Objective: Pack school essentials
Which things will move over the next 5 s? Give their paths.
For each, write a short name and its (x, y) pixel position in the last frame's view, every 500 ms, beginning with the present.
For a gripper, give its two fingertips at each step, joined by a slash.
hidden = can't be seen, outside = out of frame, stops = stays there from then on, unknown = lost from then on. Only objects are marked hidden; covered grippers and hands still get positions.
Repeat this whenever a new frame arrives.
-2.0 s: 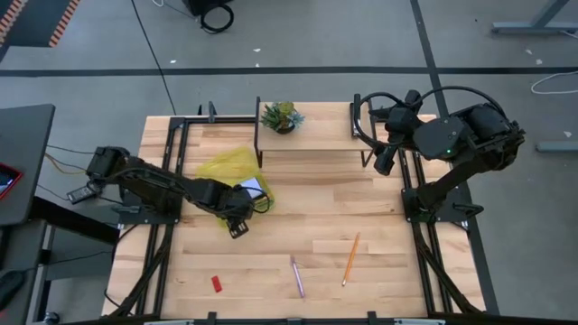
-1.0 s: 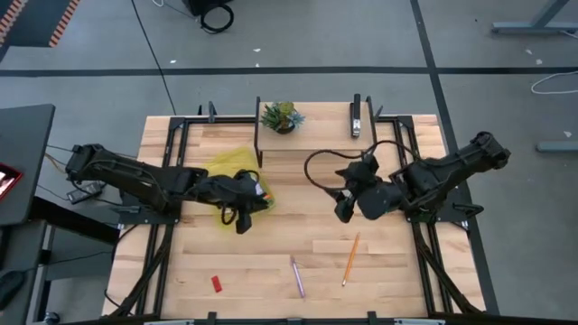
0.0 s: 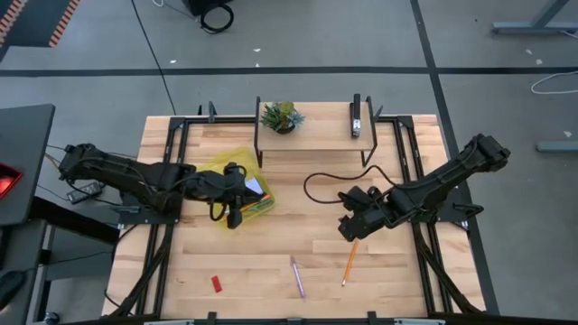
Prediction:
robot's left gripper: (259, 195)/(259, 199) (258, 198)/(259, 203) (261, 200)/(262, 206) (266, 212)/(267, 217) (276, 239)/(275, 242) (289, 249)/(286, 256) (303, 263)/(299, 269) (297, 269)/(292, 273) (299, 267)/(291, 272) (298, 266)/(291, 272) (293, 266)/(292, 268)
robot's right gripper: (339, 220)/(350, 208) (354, 232)/(366, 224) (356, 235)/(369, 228) (353, 236)/(366, 229) (346, 231)/(357, 221) (334, 225)/(344, 213) (324, 209)/(335, 196) stops

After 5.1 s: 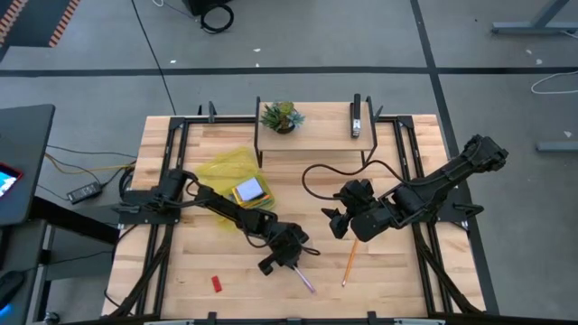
purple pen: (301, 275) (299, 271) (294, 255) (280, 237) (264, 224) (249, 210) stops
robot's left gripper: (292, 266)/(291, 267) (293, 264)/(292, 265) (290, 251)/(289, 252) (275, 235)/(274, 236) (253, 219)/(253, 221) (242, 208)/(242, 210) (238, 209)/(239, 211) (237, 206)/(240, 212) (237, 203)/(239, 209) (246, 198)/(246, 202) (246, 198)/(246, 203)
robot's right gripper: (322, 210)/(333, 197) (323, 210)/(334, 196) (328, 185)/(340, 171) (331, 174)/(343, 161) (331, 173)/(343, 160) (330, 173)/(342, 160) (330, 173)/(342, 160) (330, 173)/(342, 160) (329, 181)/(340, 167) (335, 178)/(346, 166) (334, 176)/(346, 165)

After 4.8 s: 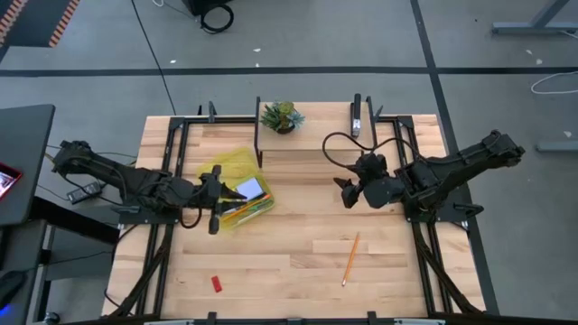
robot's right gripper: (334, 179)/(346, 168) (332, 171)/(344, 160) (331, 167)/(343, 158) (331, 166)/(343, 156) (331, 165)/(344, 156) (331, 165)/(344, 155) (331, 165)/(343, 155) (331, 165)/(343, 156) (331, 163)/(344, 154) (331, 166)/(344, 157) (337, 169)/(350, 159)

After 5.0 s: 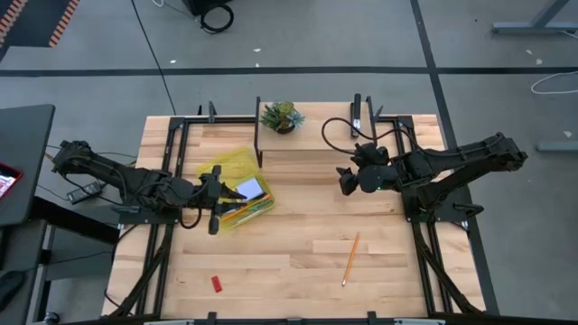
robot's left gripper: (246, 197)/(246, 203) (246, 198)/(246, 203) (246, 197)/(246, 203) (246, 200)/(246, 204) (227, 246)/(225, 250) (219, 264)/(212, 273) (221, 274)/(210, 285) (220, 277)/(210, 287) (219, 280)/(212, 287) stops
robot's right gripper: (337, 169)/(350, 159) (337, 173)/(350, 164) (338, 178)/(351, 169) (338, 183)/(350, 174) stops

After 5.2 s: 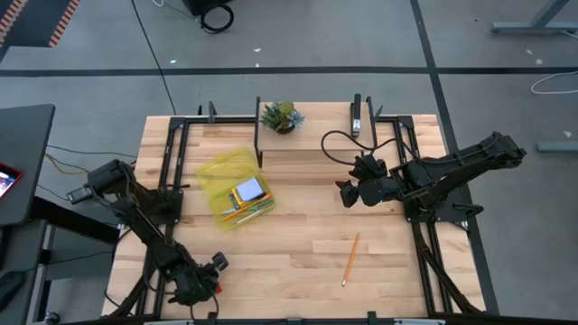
red eraser: (216, 286) (217, 289) (218, 281) (219, 272) (219, 265) hidden hidden hidden hidden hidden hidden
robot's left gripper: (219, 284)/(215, 287) (220, 287)/(216, 291) (218, 283)/(214, 287) (221, 270)/(217, 273) (224, 259)/(220, 263) (227, 250)/(223, 254) (229, 235)/(225, 238) (229, 219)/(225, 224) (229, 207)/(226, 212) (226, 198)/(226, 203) (224, 194)/(225, 198)

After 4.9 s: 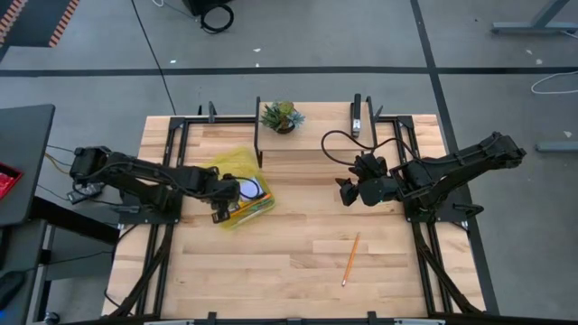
robot's left gripper: (224, 195)/(226, 200) (223, 191)/(225, 198) (223, 191)/(227, 201) (224, 191)/(228, 198) (224, 191)/(227, 197) (225, 184)/(226, 187) (214, 171)/(214, 171) (210, 169)/(210, 169) (218, 188)/(217, 188) stops
robot's right gripper: (336, 180)/(348, 170) (336, 179)/(348, 170) (336, 185)/(348, 176) (335, 207)/(348, 200) (346, 229)/(361, 226) (350, 241)/(365, 239) (351, 241)/(366, 241) (347, 247)/(362, 248) (350, 248)/(361, 249) (355, 247)/(359, 247) (356, 245)/(357, 245)

